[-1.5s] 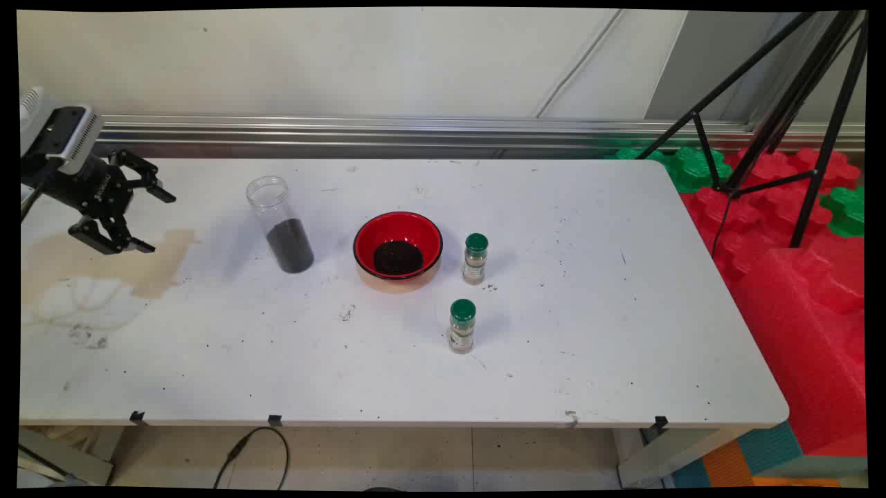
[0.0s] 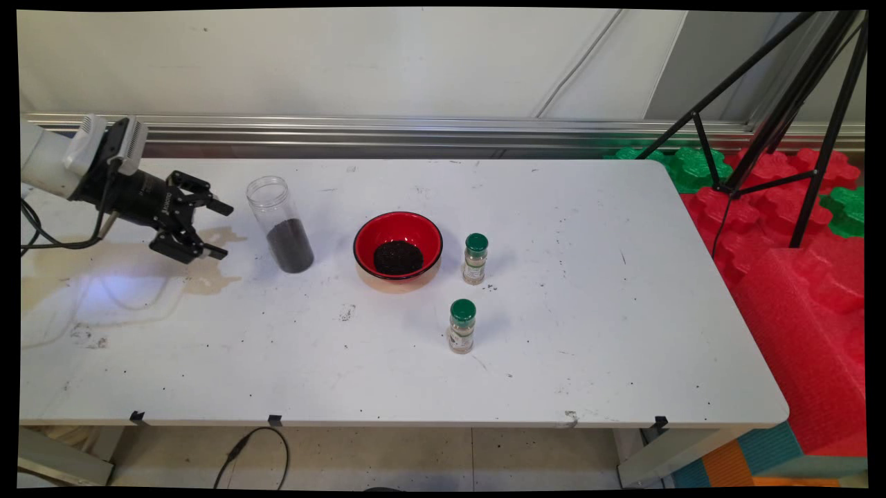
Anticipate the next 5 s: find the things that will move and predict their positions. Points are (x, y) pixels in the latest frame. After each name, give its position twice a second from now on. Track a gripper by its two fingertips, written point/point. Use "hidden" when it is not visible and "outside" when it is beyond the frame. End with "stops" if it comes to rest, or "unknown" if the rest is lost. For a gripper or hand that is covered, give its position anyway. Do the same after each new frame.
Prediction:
clear jar of black seeds: (281, 225) (281, 225) (281, 225) (281, 225) (281, 225) (281, 225) (281, 225) (281, 223) (282, 215) (287, 198) (295, 175)
robot gripper: (231, 210)/(226, 255) (249, 208)/(244, 251) (268, 205)/(262, 247) (277, 204)/(272, 246) (284, 204)/(281, 245) (288, 203)/(286, 244) (290, 205)/(290, 241) (292, 205)/(293, 235) (294, 198)/(296, 224) (298, 182)/(300, 206) (309, 158)/(312, 181)

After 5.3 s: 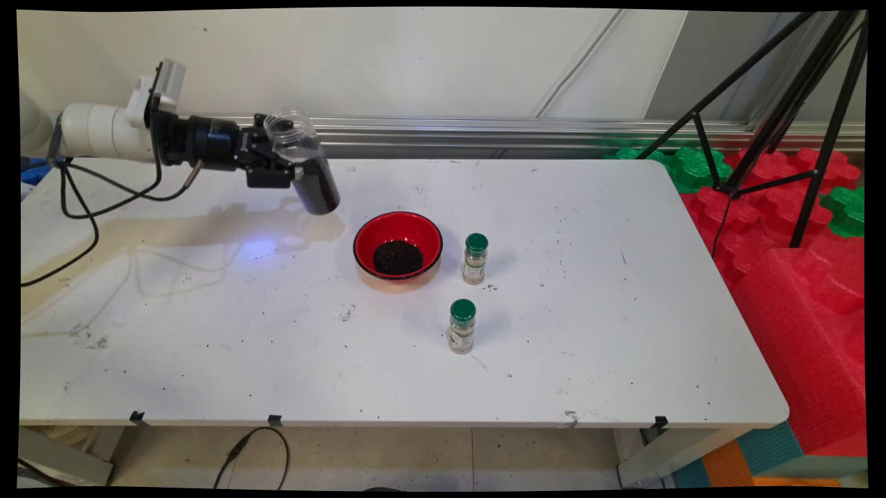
clear jar of black seeds: (302, 163) (323, 133) (346, 120) (369, 112) (383, 122) (389, 135) (390, 143) (391, 151) (392, 156) stops
robot gripper: (317, 147)/(320, 169) (336, 117)/(340, 140) (360, 104)/(364, 129) (382, 98)/(386, 125) (397, 108)/(399, 139) (403, 120)/(404, 154) (405, 128)/(405, 161) (406, 136)/(405, 168) (409, 144)/(406, 172) (410, 151)/(405, 172) (410, 155)/(404, 171)

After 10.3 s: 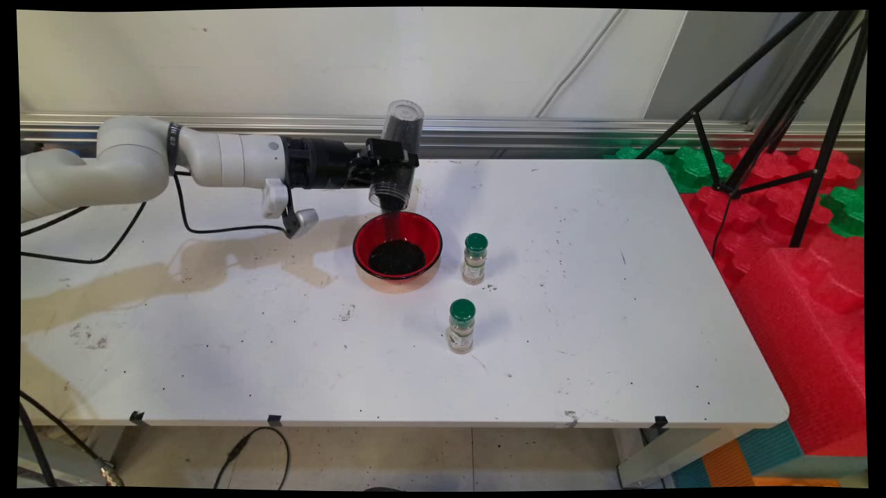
clear jar of black seeds: (397, 156) (397, 158) (396, 159) (395, 162) (393, 166) (392, 169) (390, 173) (388, 172) (386, 166) (382, 156) (375, 147)
robot gripper: (418, 163)/(411, 162) (417, 164)/(411, 163) (417, 165)/(411, 164) (415, 166)/(409, 170) (414, 167)/(407, 176) (412, 167)/(406, 183) (409, 162)/(404, 188) (405, 156)/(402, 191) (400, 149)/(403, 187) (396, 140)/(402, 174) (388, 131)/(396, 160)

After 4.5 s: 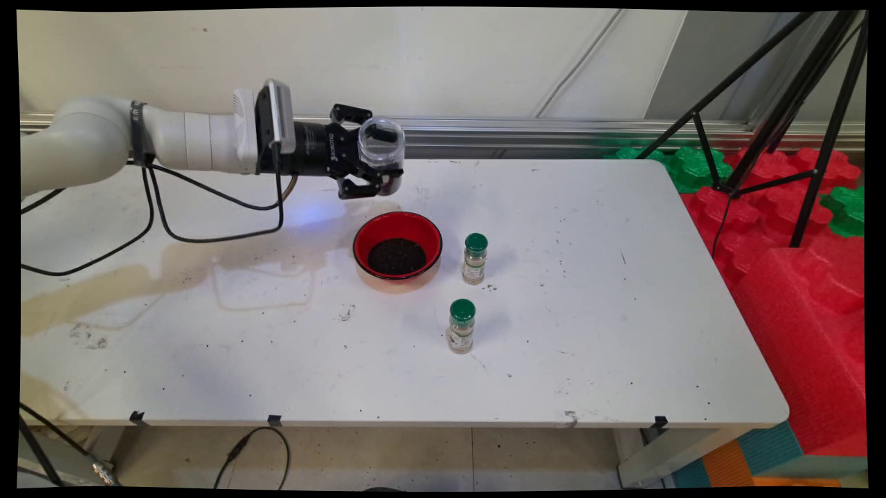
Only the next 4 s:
clear jar of black seeds: (382, 155) (374, 147) (367, 138) (356, 135) (338, 140) (330, 153) (327, 170) (327, 182) (327, 191)
robot gripper: (396, 140)/(401, 173) (387, 130)/(395, 159) (378, 121)/(389, 145) (366, 117)/(379, 137) (347, 123)/(361, 140) (339, 138)/(351, 153) (338, 155)/(348, 171) (337, 167)/(347, 184) (337, 175)/(346, 193)

